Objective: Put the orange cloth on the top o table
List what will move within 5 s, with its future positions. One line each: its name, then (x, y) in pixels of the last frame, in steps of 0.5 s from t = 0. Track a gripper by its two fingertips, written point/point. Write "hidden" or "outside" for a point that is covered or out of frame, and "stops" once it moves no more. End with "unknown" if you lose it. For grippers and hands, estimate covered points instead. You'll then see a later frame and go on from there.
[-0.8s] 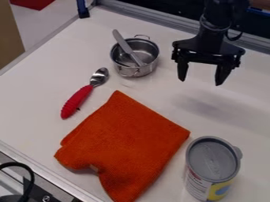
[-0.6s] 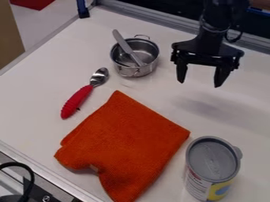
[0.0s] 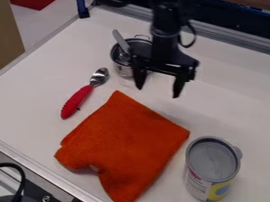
orange cloth: (124, 144) (124, 144) (124, 144) (125, 143) (132, 138) (145, 131) (163, 123) (189, 112) (213, 97) (220, 90) (216, 91)
black robot gripper: (140, 89)/(175, 98) (123, 115)/(138, 124) (125, 131)/(132, 134) (129, 137)/(133, 139) (137, 131)/(140, 132) (149, 124)/(153, 125) (167, 117)/(172, 118) (193, 109)/(197, 110) (216, 95)/(221, 97) (222, 86)/(228, 87) (216, 82)/(226, 83)

